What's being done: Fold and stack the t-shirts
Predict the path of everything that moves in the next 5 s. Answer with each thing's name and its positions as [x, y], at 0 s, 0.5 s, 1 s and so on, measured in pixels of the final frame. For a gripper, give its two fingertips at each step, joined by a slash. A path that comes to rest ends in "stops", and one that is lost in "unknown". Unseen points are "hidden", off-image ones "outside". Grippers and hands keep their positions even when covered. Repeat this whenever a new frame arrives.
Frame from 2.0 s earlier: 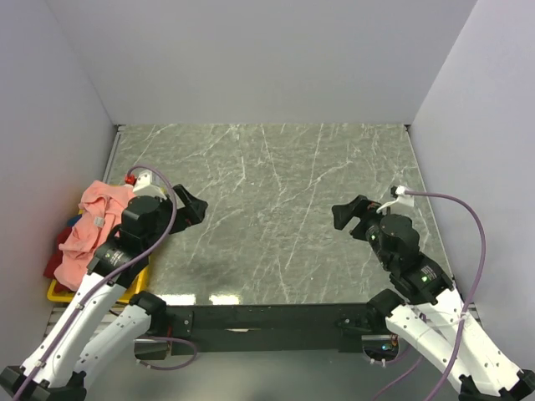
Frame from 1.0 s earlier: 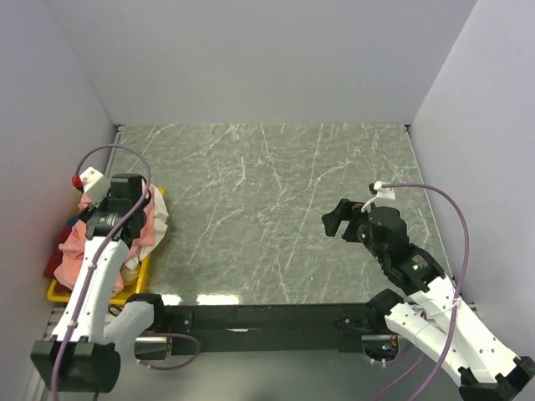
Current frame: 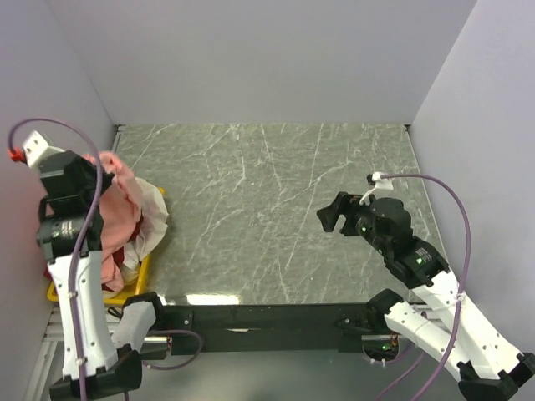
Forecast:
salmon pink t-shirt: [104, 215] [152, 165] [248, 174] [285, 210] [286, 211] [286, 211] [286, 211] [288, 211] [309, 204] [309, 186] [345, 139]
robot's left gripper: [100, 167]/[100, 167] [139, 104]/[139, 104] [265, 137]/[266, 137] [233, 176]/[249, 170] [228, 238]/[240, 233] [234, 242]/[246, 238] [239, 241]/[240, 241] [231, 215]/[231, 215] [180, 159]/[180, 159] [174, 120]/[174, 120] [164, 82]/[164, 82]
robot's right gripper: [318, 211]/[343, 211] [318, 178]/[343, 178] [320, 177]/[346, 179] [311, 203]/[335, 207] [308, 215]/[330, 219] [312, 213]/[325, 220] [310, 213]/[311, 213] [331, 182]/[331, 182] [376, 158]/[376, 158] [390, 135]/[390, 135] [427, 119]/[427, 119]

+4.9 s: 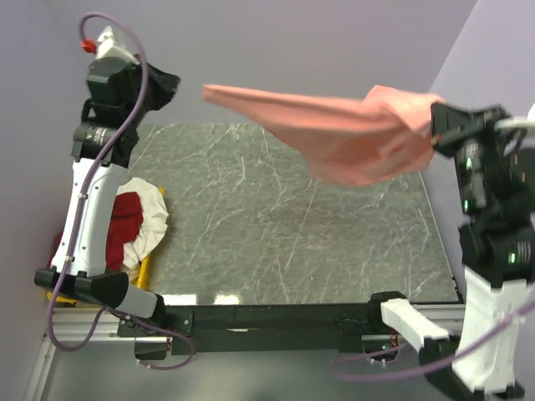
salmon pink t-shirt: [347, 131] [335, 195] [332, 213] [329, 211] [313, 203] [275, 186] [264, 181] [264, 181] [264, 181] [266, 183] [278, 188]
robot's left gripper: [177, 78]/[177, 78] [175, 146]/[181, 140] [256, 219]/[264, 218] [257, 226]/[269, 226] [236, 195]/[236, 195] [205, 136]/[218, 130] [198, 196]/[206, 191] [181, 219]/[189, 211] [177, 224]/[185, 216] stops
robot's right gripper: [435, 99]/[435, 99] [337, 216]/[348, 226] [343, 206]/[356, 215] [347, 200]/[360, 209] [347, 200]/[360, 209] [341, 205]/[355, 213] [312, 227]/[325, 234] [302, 230]/[316, 237] [312, 230]/[326, 238] [344, 223]/[344, 223] [365, 199]/[374, 207]

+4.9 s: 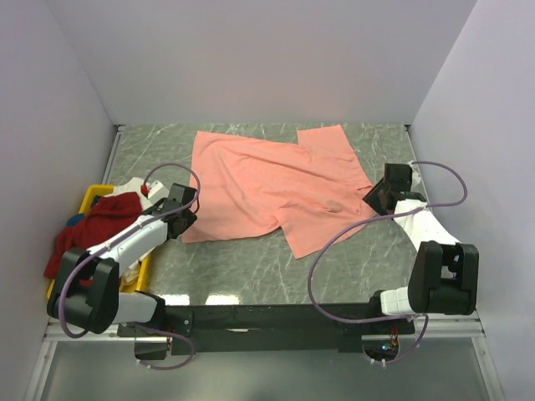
salmon pink t-shirt: [278, 188] [278, 188] [278, 188] [278, 188] [278, 189] [280, 193] [281, 197] stops
robot's left gripper: [181, 225]/[188, 219] [183, 242]/[195, 232] [180, 243]/[191, 233] [188, 234]/[188, 234] [187, 229]/[187, 229] [175, 220]/[175, 220] [171, 211]/[171, 211] [171, 206]/[171, 206] [172, 211]/[172, 211] stops
robot's right gripper: [367, 200]/[374, 207] [332, 215]/[342, 221] [304, 240]/[318, 244] [290, 246]/[305, 247] [305, 253]/[305, 253] [329, 260]/[329, 260] [327, 258]/[348, 269] [345, 241]/[364, 257] [334, 266]/[349, 281] [335, 280]/[351, 296] [334, 287]/[337, 290]

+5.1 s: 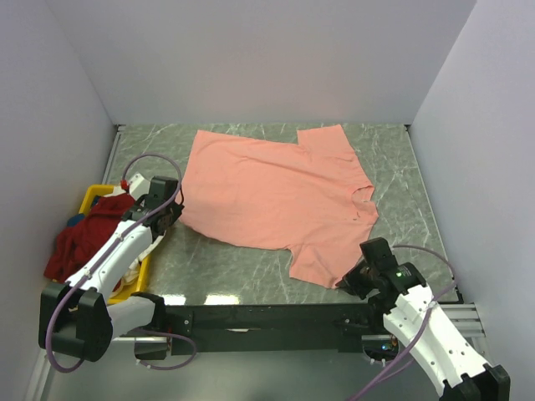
salmon pink t-shirt: [282, 199] [281, 199] [282, 200] [280, 197] [280, 193] [281, 189] stops
robot's left gripper: [173, 211]/[173, 211] [172, 222]/[172, 222] [169, 226]/[169, 226] [182, 207]/[182, 207] [188, 199]/[188, 199] [183, 199]/[183, 199] [179, 198]/[179, 198] [183, 192]/[183, 192] [175, 190]/[191, 175] [186, 202]/[203, 187] [187, 200]/[203, 186]
robot's right gripper: [338, 286]/[338, 286] [356, 270]/[356, 270] [366, 266]/[366, 266] [352, 239]/[352, 239] [345, 207]/[345, 207] [358, 199]/[358, 199] [364, 198]/[364, 198] [366, 192]/[366, 192] [354, 186]/[368, 198] [324, 213]/[335, 221] [321, 213]/[331, 220]

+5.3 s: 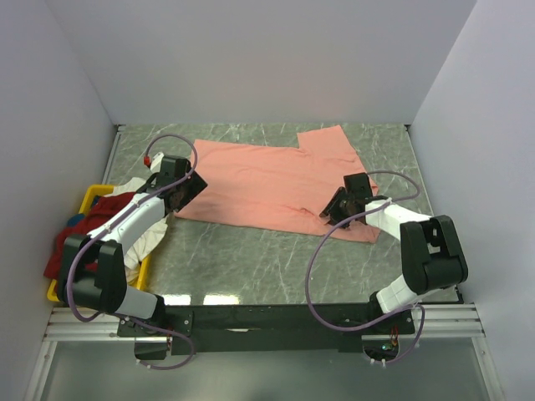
salmon pink t-shirt: [282, 186] [282, 186] [282, 186] [282, 186] [282, 186] [282, 186] [284, 186] [288, 196] [290, 208] stops
robot's left gripper: [187, 200]/[203, 185] [187, 200]/[203, 186] [190, 204]/[206, 190] [182, 216]/[195, 203] [180, 223]/[190, 212] [179, 220]/[188, 210] [184, 213]/[184, 213] [188, 234]/[188, 234] [182, 240]/[191, 228] [187, 176]/[195, 169] [196, 159]/[202, 155]
robot's right gripper: [321, 215]/[329, 221] [321, 209]/[321, 209] [302, 182]/[312, 189] [322, 195]/[332, 203] [345, 236]/[354, 246] [360, 236]/[368, 247] [373, 231]/[373, 231] [388, 238]/[388, 238] [385, 235]/[396, 254] [359, 164]/[372, 176] [348, 130]/[360, 139]

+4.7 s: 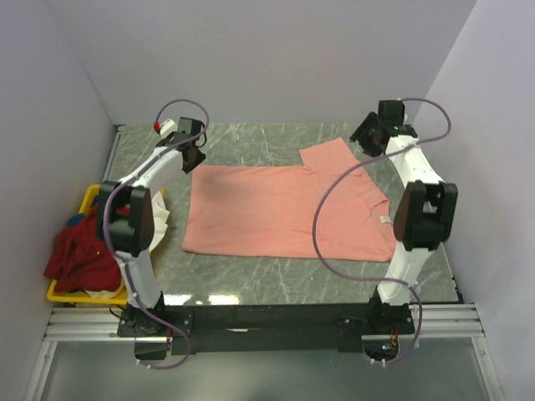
robot's left gripper: [190, 167]/[197, 161] [198, 165]/[203, 161] [198, 168]/[202, 165] [199, 167]/[201, 166] [200, 167]/[201, 166] [201, 165]/[201, 165] [200, 164]/[200, 164] [194, 160]/[202, 154] stops
robot's right gripper: [352, 140]/[364, 150] [347, 128]/[359, 135] [345, 130]/[357, 139] [349, 144]/[359, 152] [343, 151]/[351, 156] [346, 156]/[346, 156] [352, 155]/[352, 155] [354, 148]/[354, 148] [354, 148]/[354, 148] [354, 150]/[354, 150] [358, 147]/[358, 147]

